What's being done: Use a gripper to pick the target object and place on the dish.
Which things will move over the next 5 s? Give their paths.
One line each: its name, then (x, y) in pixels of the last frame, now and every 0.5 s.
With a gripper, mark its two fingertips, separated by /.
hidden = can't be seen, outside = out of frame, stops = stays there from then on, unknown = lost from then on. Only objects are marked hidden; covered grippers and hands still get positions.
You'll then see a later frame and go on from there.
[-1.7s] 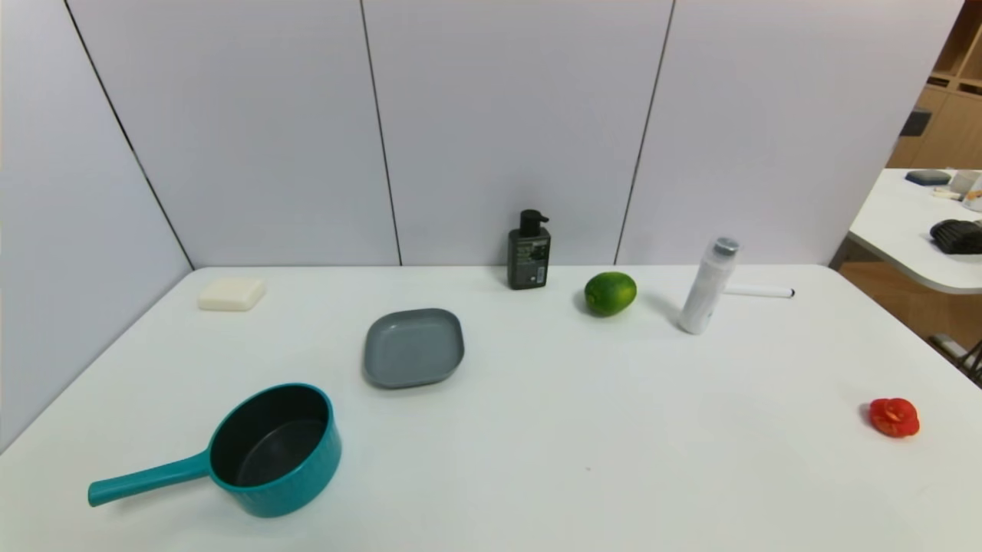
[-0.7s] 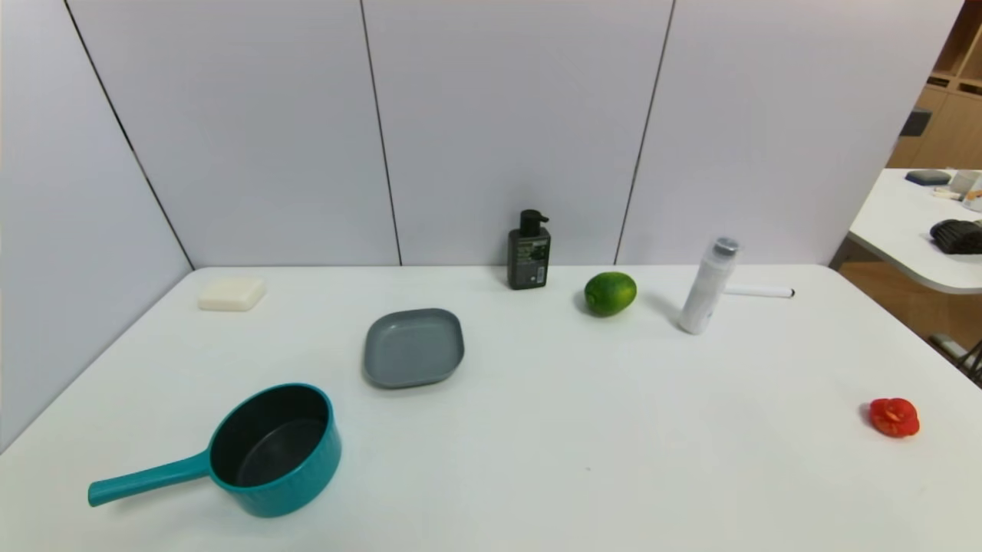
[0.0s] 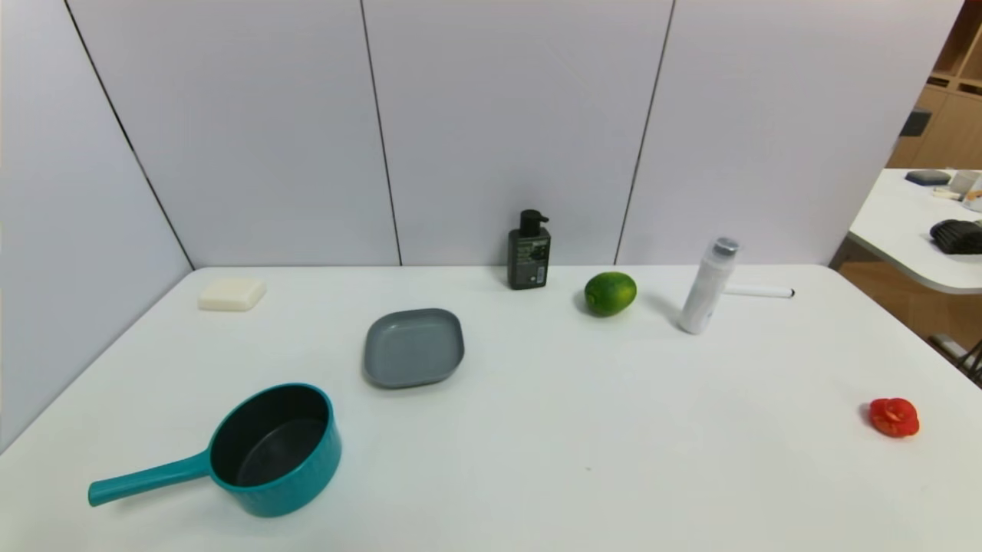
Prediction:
teal saucepan: (258, 455) (258, 455) (258, 455) (258, 455) (258, 455) (258, 455) (258, 455) (257, 457) (253, 461) (250, 465) (241, 477)
robot's left gripper: outside outside outside/(62, 197) (57, 313)/(120, 370) (172, 337)/(223, 375) (232, 370)/(284, 400) (227, 402)/(278, 435) (229, 408)/(280, 441) (227, 412)/(278, 446) (242, 429)/(262, 442) (244, 447)/(247, 449)

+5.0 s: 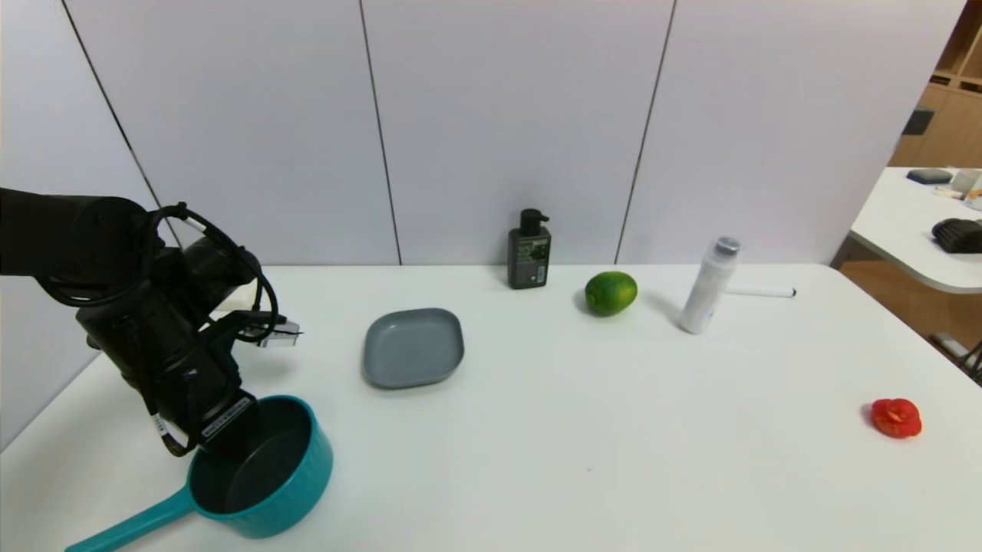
teal saucepan: (241, 477) (300, 400) (360, 324) (392, 326) (398, 333) (389, 338) (400, 338) stops
robot's left gripper: (244, 447)/(247, 449) (258, 384)/(261, 387) (337, 282)/(341, 284) (386, 308)/(389, 310) (389, 311)/(393, 313) (382, 318)/(385, 320) (373, 315)/(387, 323) (362, 307)/(398, 328) (348, 232)/(400, 254) (268, 88)/(348, 106) (66, 18)/(190, 39)

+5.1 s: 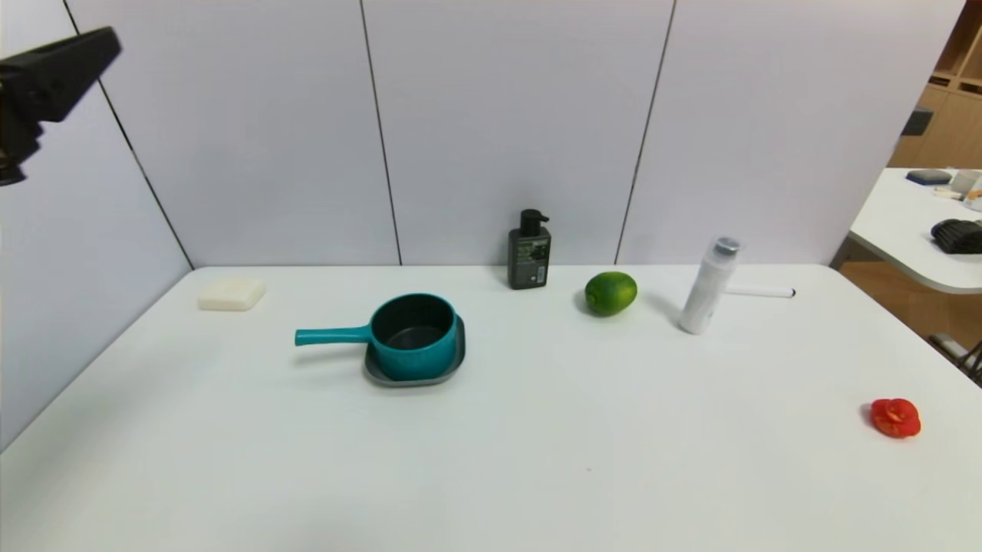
robot's left gripper: outside/(110, 29) outside outside outside outside outside outside outside stops

